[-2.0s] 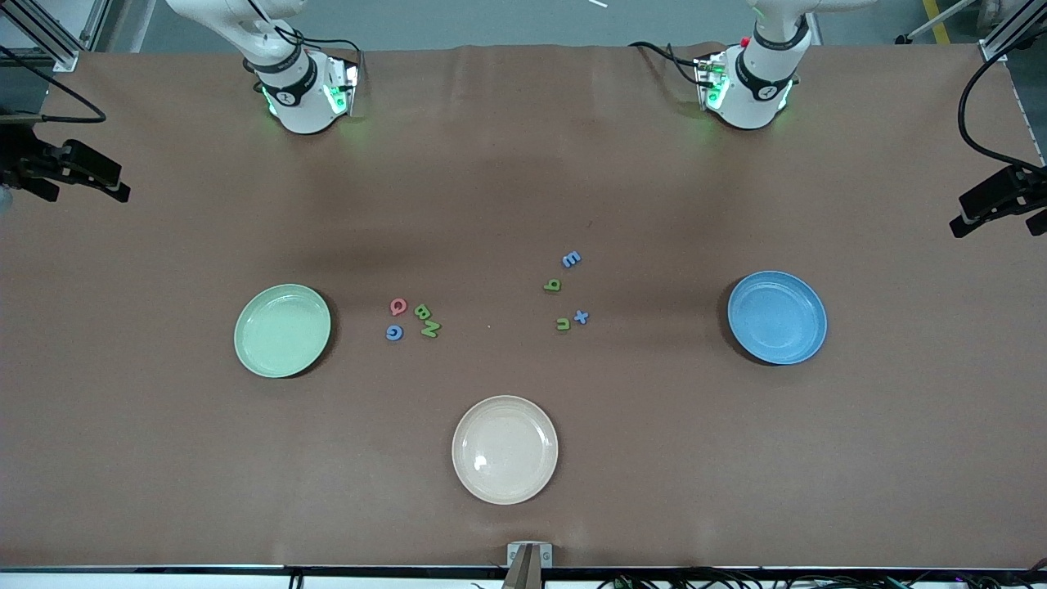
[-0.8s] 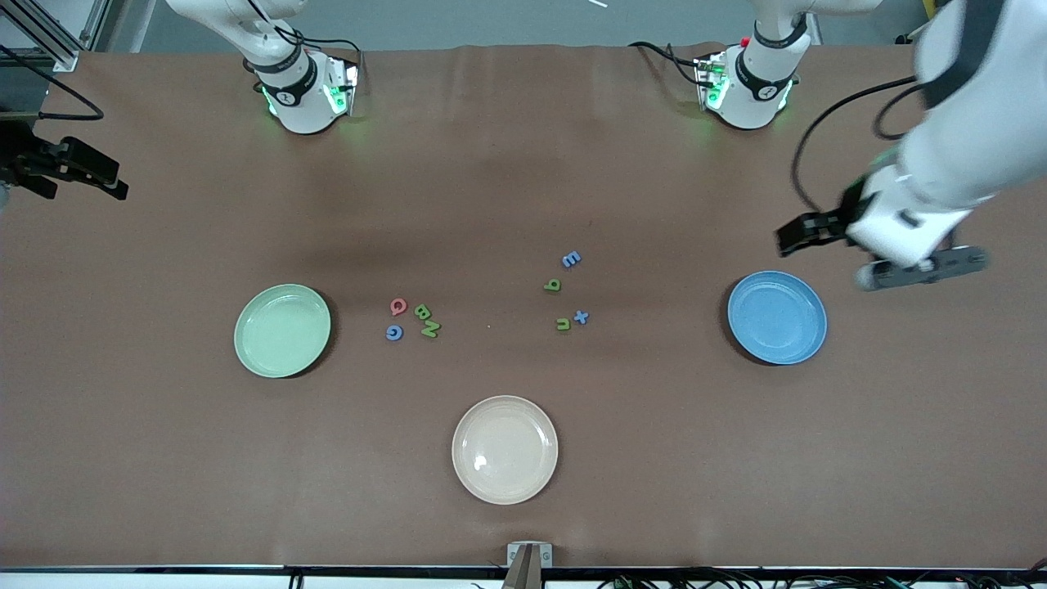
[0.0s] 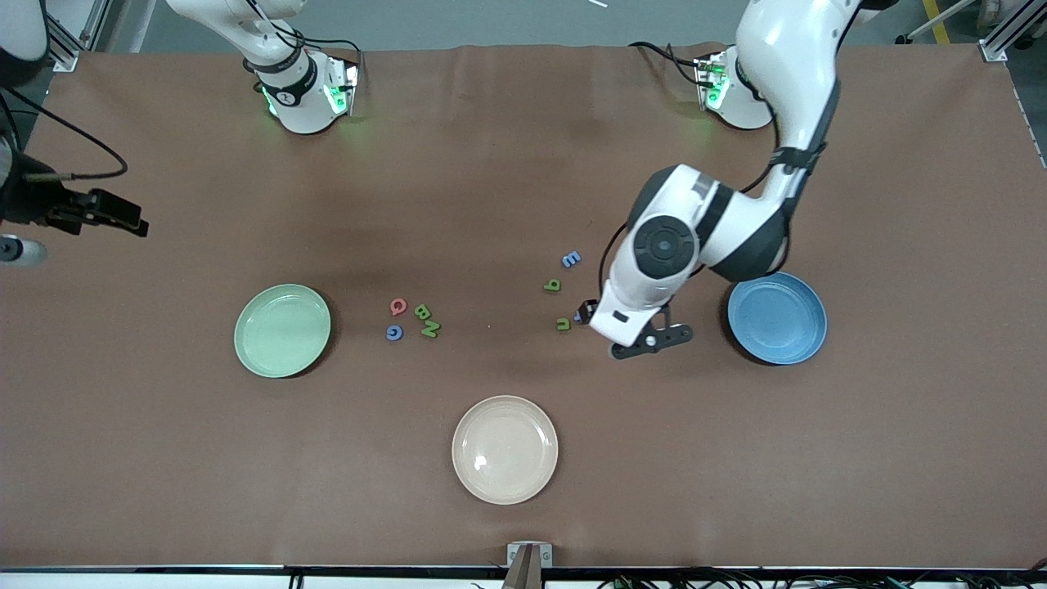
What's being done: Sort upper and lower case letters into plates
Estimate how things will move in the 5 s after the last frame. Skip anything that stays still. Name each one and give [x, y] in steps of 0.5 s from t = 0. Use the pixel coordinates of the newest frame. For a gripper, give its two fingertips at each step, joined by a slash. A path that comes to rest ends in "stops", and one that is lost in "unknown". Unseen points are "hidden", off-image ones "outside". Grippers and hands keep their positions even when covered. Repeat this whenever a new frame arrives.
robot's left gripper: [593, 319]/[639, 307] [562, 328]/[605, 319] [571, 317]/[609, 316] [575, 314]/[606, 315] [576, 313]/[603, 314] [574, 313]/[598, 314] [574, 317]/[591, 318] [575, 317]/[587, 318] [596, 316]/[609, 316] [680, 319]/[694, 319] [751, 311]/[765, 312]
robot's right gripper: [84, 231]/[145, 232] [123, 268]/[180, 272] [240, 311]/[288, 324] [310, 323]/[356, 337] [344, 329]/[385, 342] [371, 338]/[402, 347] [380, 332]/[410, 341] [379, 329]/[408, 337] [385, 331]/[406, 337] [378, 330]/[392, 334] [284, 330]/[300, 332]

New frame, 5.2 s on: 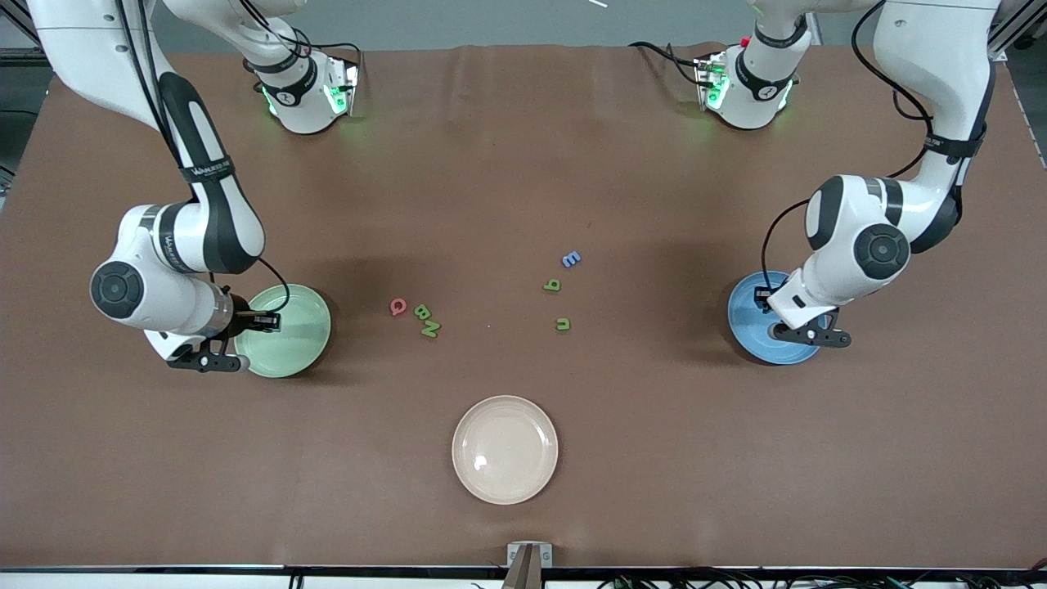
robot's left gripper: [768, 309]/[781, 311] [793, 311]/[806, 313] [786, 316]/[799, 319] [780, 318]/[806, 324] [703, 303]/[750, 306] [595, 306]/[640, 301] [561, 325]/[603, 317] [545, 328]/[585, 320] [553, 328]/[579, 322] [558, 327]/[573, 325] [560, 329]/[572, 327]
robot's right gripper: [263, 326]/[279, 327] [278, 314]/[293, 314] [280, 310]/[294, 310] [282, 310]/[297, 310] [280, 310]/[299, 310] [275, 317]/[317, 322] [331, 316]/[372, 325] [358, 317]/[395, 328] [377, 311]/[408, 320] [382, 306]/[411, 315] [383, 304]/[408, 311]

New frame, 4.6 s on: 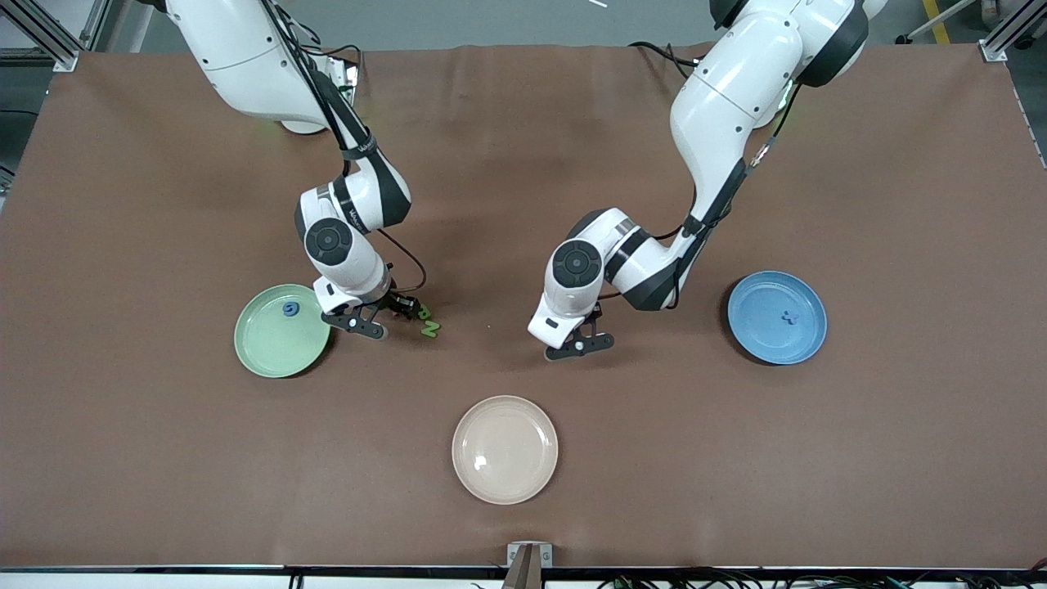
robot's left gripper: [559, 327]/[572, 325] [564, 331]/[576, 328] [626, 337]/[640, 334] [723, 326]/[737, 325] [764, 314]/[777, 315] [775, 300]/[788, 302] [771, 301]/[783, 303] [761, 306]/[793, 310] [697, 288]/[744, 286] [596, 272]/[638, 256] [561, 268]/[594, 243]
robot's right gripper: [382, 305]/[410, 314] [385, 304]/[406, 311] [385, 306]/[400, 310] [321, 315]/[337, 318] [289, 328]/[304, 330] [298, 322]/[313, 324] [299, 317]/[315, 319] [283, 313]/[321, 317] [320, 316]/[361, 323] [380, 321]/[420, 330] [409, 321]/[446, 331]

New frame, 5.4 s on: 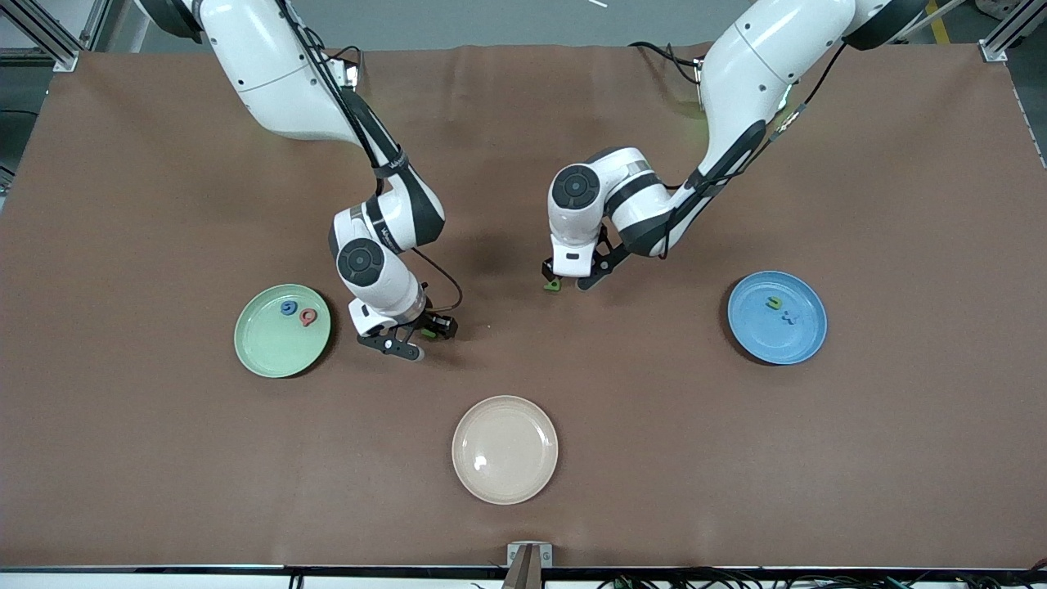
green capital N: [430, 329] [429, 329] [427, 329] hidden hidden hidden hidden hidden hidden [268, 327] hidden
robot's left gripper: [561, 273]/[592, 248] [554, 275]/[585, 253] [554, 273]/[585, 251] [556, 274]/[587, 252] [561, 268]/[592, 246] [561, 265]/[586, 248] [563, 265]/[579, 254] [564, 266]/[578, 257] [590, 297]/[605, 288] [680, 315]/[696, 306] [760, 333]/[777, 327]
robot's right gripper: [419, 325]/[449, 333] [423, 328]/[443, 334] [425, 330]/[440, 334] [389, 334]/[404, 338] [299, 343]/[315, 344] [266, 344]/[282, 343] [274, 336]/[289, 335] [264, 331]/[279, 331] [258, 331]/[278, 330] [235, 325]/[279, 324] [329, 312]/[373, 319]

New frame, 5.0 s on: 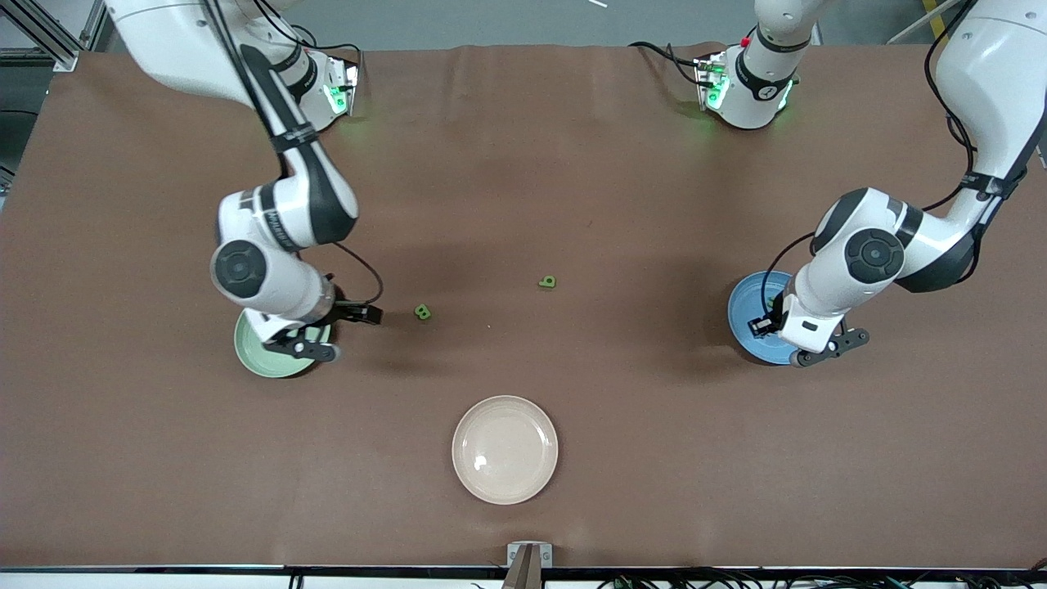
robot's left gripper: [760, 333]/[777, 327] [767, 340]/[785, 337] [768, 339]/[787, 337] [762, 343]/[795, 340] [695, 332]/[739, 325] [583, 288]/[626, 281] [538, 280]/[578, 273] [531, 284]/[571, 277] [529, 283]/[561, 278] [536, 288]/[564, 284] [541, 290]/[558, 287]
robot's right gripper: [330, 312]/[373, 319] [376, 305]/[414, 322] [395, 301]/[424, 328] [408, 298]/[435, 326] [419, 297]/[441, 321] [419, 303]/[437, 321] [419, 304]/[436, 321] [416, 310]/[426, 320] [365, 323]/[379, 332] [287, 338]/[303, 341] [268, 344]/[284, 345]

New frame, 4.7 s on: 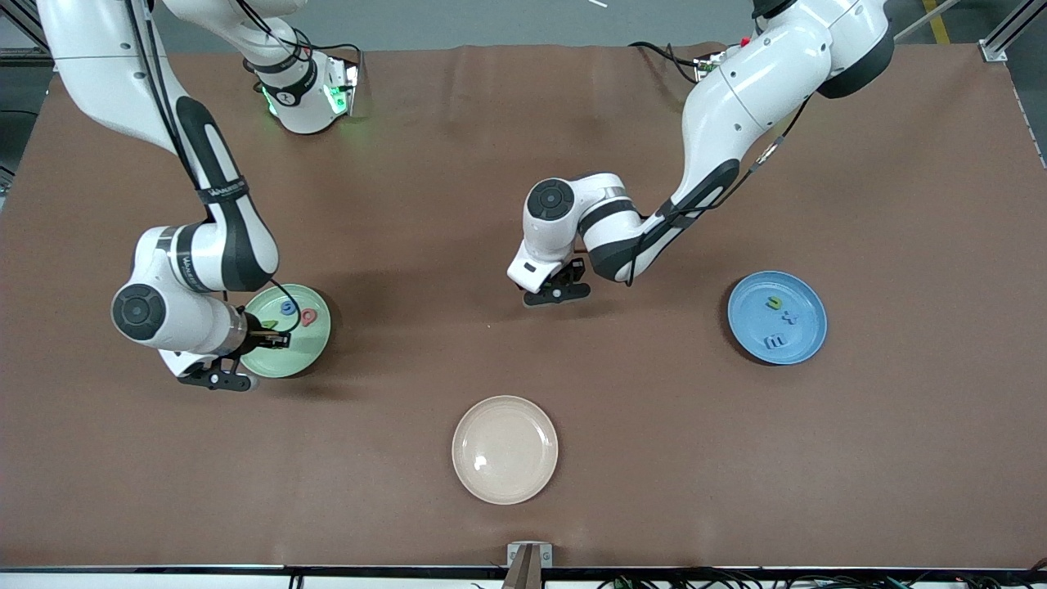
robot's right gripper: [270, 341]/[286, 343] [274, 344]/[290, 345] [281, 342]/[296, 343] [283, 339]/[299, 340] [264, 335]/[305, 337] [205, 333]/[253, 334] [145, 318]/[201, 318] [91, 284]/[153, 287] [83, 284]/[146, 287] [75, 285]/[137, 287] [68, 286]/[131, 288]

